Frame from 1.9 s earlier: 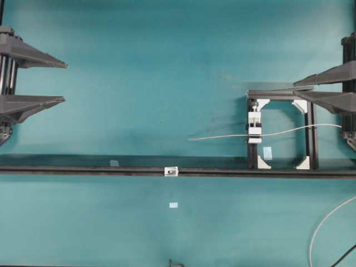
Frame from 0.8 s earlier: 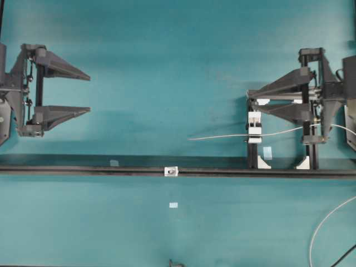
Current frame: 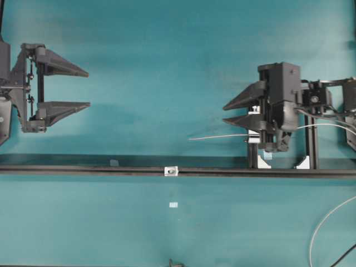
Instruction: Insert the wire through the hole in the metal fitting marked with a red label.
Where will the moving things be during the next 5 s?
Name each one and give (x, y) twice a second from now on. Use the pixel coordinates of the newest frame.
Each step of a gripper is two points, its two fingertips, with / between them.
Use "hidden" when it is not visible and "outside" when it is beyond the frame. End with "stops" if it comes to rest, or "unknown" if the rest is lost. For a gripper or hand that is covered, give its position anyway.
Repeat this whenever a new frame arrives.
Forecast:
thin white wire: (273, 134) (273, 134) (273, 134) (273, 134) (273, 134) (273, 134) (271, 134) (270, 133) (275, 127) (281, 121) (286, 125)
left gripper: (89, 75)/(90, 104) (96, 77)/(97, 106) (103, 79)/(105, 107) (105, 80)/(107, 107) (105, 80)/(107, 107) (105, 80)/(107, 107) (105, 80)/(107, 107) (106, 79)/(107, 107) (110, 77)/(111, 104) (112, 70)/(115, 100) (108, 91)/(106, 123)
right gripper: (222, 108)/(222, 120) (217, 117)/(217, 127) (212, 125)/(212, 135) (209, 128)/(208, 137) (211, 130)/(211, 140) (212, 134)/(212, 140) (207, 137)/(207, 140) (206, 137)/(206, 139) (213, 130)/(213, 132) (222, 124)/(222, 126) (233, 131)/(233, 133)

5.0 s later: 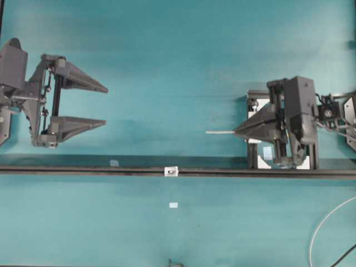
thin white wire: (286, 125) (285, 136) (284, 142) (283, 148) (283, 150) (282, 150) (280, 152) (278, 154) (276, 155) (273, 157) (270, 157)
left gripper: (108, 91)/(106, 122) (101, 106)/(97, 135) (110, 120)/(105, 150) (119, 134)/(114, 163) (128, 141)/(123, 170) (132, 146)/(126, 175) (133, 147)/(126, 176) stops
right gripper: (233, 131)/(233, 133) (231, 144)/(231, 146) (229, 155)/(229, 158) (227, 165)/(227, 168) (226, 167)/(226, 170) (225, 168)/(225, 170) (222, 169)/(222, 172) (219, 171)/(219, 173) (216, 171)/(216, 174) (211, 173)/(211, 175) (206, 173)/(206, 175)

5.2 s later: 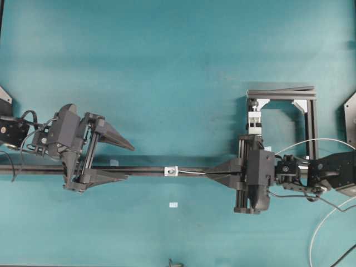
thin white wire: (269, 157) (267, 157) (265, 157) (261, 158) (257, 159) (255, 160) (255, 160) (255, 160) (255, 160) (255, 160) (254, 156)
left gripper: (135, 149)/(128, 177) (135, 149)/(128, 178) (135, 150)/(128, 178) (136, 150)/(130, 178) (142, 151)/(136, 180) (150, 151)/(145, 178) (160, 154)/(156, 180) (162, 159)/(159, 180) (162, 167)/(161, 173) (161, 169)/(161, 172) (158, 169)/(157, 172)
right gripper: (204, 172)/(204, 175) (201, 171)/(201, 174) (198, 170)/(198, 172) (190, 171)/(190, 173) (184, 171)/(184, 173) (180, 171)/(180, 173) (179, 170)/(179, 172) (179, 170)/(179, 172) (179, 170)/(179, 172) (179, 170)/(179, 172) (180, 158)/(179, 183)

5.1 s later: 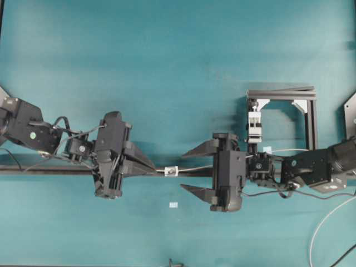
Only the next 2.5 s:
thin white wire: (254, 156) (247, 165) (237, 176) (234, 179) stops
left gripper: (157, 169)/(156, 172) (137, 168)/(137, 171) (117, 165)/(116, 168) (109, 161)/(107, 170) (111, 152)/(108, 173) (112, 146)/(109, 171)

